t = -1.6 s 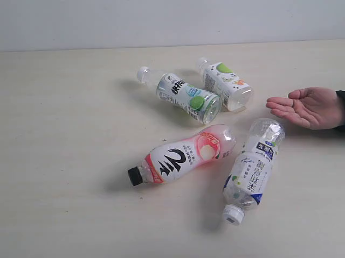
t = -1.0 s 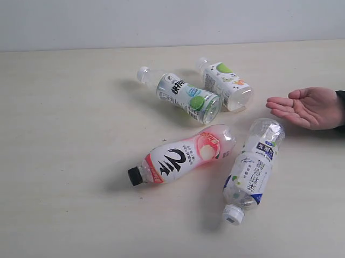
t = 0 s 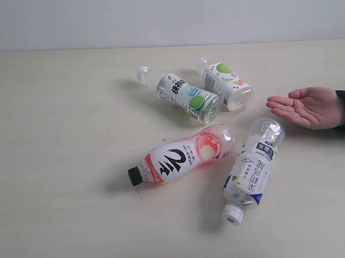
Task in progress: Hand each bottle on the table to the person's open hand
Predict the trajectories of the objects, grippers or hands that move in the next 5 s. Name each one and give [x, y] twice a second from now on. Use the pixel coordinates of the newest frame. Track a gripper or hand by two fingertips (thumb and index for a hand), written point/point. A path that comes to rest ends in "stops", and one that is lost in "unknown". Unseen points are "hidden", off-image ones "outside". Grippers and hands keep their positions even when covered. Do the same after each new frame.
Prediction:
robot's left gripper: outside outside outside outside [71, 123]/[71, 123] [163, 119]/[188, 169] [177, 135]/[196, 185] [177, 140]/[195, 188] [176, 140]/[196, 187] [171, 143]/[191, 191] [172, 144]/[191, 189]

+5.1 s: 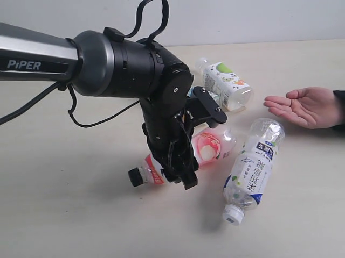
pink peach-label bottle with black cap: [185, 155] [181, 152] [206, 126] [249, 85] [273, 72] [286, 77] [298, 82] [304, 89] [305, 95] [306, 96] [309, 95]
person's hand: [287, 95]/[265, 98] [286, 96]/[265, 99] [286, 96]/[265, 99] [287, 95]/[266, 99] [287, 95]/[266, 99] [288, 95]/[267, 99] [288, 96]/[267, 100] [289, 97]/[268, 101] [290, 98]/[269, 103] [290, 97]/[270, 102] [295, 92]/[276, 100]
robot's left gripper: [173, 149]/[188, 183] [170, 153]/[183, 184] [169, 131]/[187, 162] [223, 127]/[262, 142] [281, 78]/[330, 72] [308, 89]/outside [305, 104]/[341, 88] [309, 113]/[344, 98] [310, 118]/[344, 102] [307, 120]/outside [310, 117]/outside

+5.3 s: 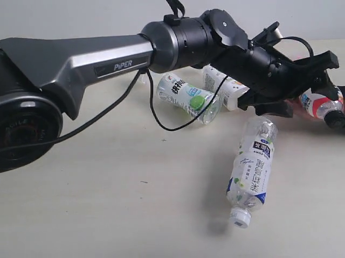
pink peach-label bottle with black cap: [314, 94] [336, 49] hidden hidden hidden hidden hidden hidden hidden hidden hidden
person's hand: [302, 86]/[283, 96] [337, 54]/[320, 62] outside outside [341, 61]/[337, 74] [326, 69]/[320, 78] [307, 79]/[297, 84] [296, 85]/[284, 87] [296, 84]/[286, 85] stops
robot's left gripper: [306, 120]/outside [278, 123]/[323, 122] [287, 123]/[288, 123] [210, 145]/[211, 145] [144, 141]/[145, 141] [25, 104]/[26, 104] outside outside outside outside outside

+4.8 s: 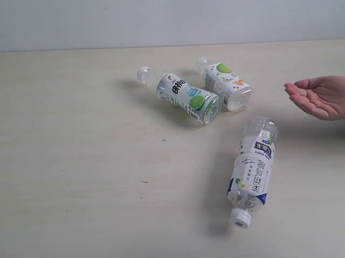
clear bottle with blue and white label: [252, 169] [252, 169] [252, 169] [252, 169] [252, 169] [252, 169] [252, 169] [255, 170] [252, 172] [270, 144] [312, 118]
person's hand: [295, 84]/[285, 85] [295, 83]/[287, 83] [294, 84]/[284, 85] [294, 84]/[284, 85] [293, 84]/[283, 86] [291, 84]/[279, 87] [291, 86]/[280, 89] [292, 88]/[280, 92] [291, 89]/[280, 95] [288, 92]/[278, 99] [289, 95]/[277, 102]
robot's right gripper: outside outside outside outside outside [286, 160]/[289, 161] [243, 148]/[293, 164] [237, 157]/[279, 172] [236, 158]/[270, 171] [231, 141]/[269, 150] [315, 83]/outside

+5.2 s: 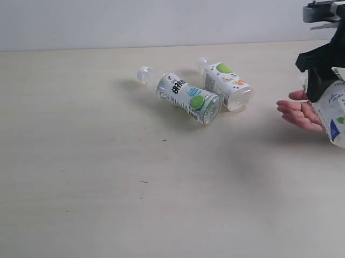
clear bottle with blue and white label: [331, 109] [323, 108] [322, 107] [323, 105] [332, 82] hidden hidden hidden hidden hidden hidden
person's hand: [289, 96]/[277, 103] [292, 96]/[280, 101] [293, 94]/[281, 99] [295, 93]/[284, 99] [341, 94]/[315, 99] outside outside outside outside outside [308, 71]/[309, 82]
robot's right gripper: [309, 100]/outside [296, 99]/[327, 93] [295, 100]/[328, 93] [293, 96]/[335, 87] [326, 18]/outside outside outside outside outside outside outside

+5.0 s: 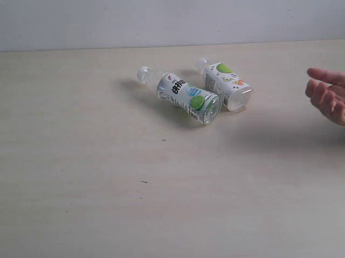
person's hand: [308, 71]/[309, 82] [309, 67]/[302, 80] [306, 68]/[293, 88] [303, 72]/[284, 95] [300, 79]/[280, 97] [301, 82]/[282, 99] [300, 84]/[282, 99] [300, 84]/[281, 99] [297, 86]/[279, 101] stops
robot's left gripper: outside outside outside outside [59, 32]/[59, 32] [193, 54]/[180, 95] [203, 66]/[187, 108] [208, 74]/[191, 118] [209, 71]/[194, 115] [207, 69]/[193, 114] [203, 74]/[188, 117]

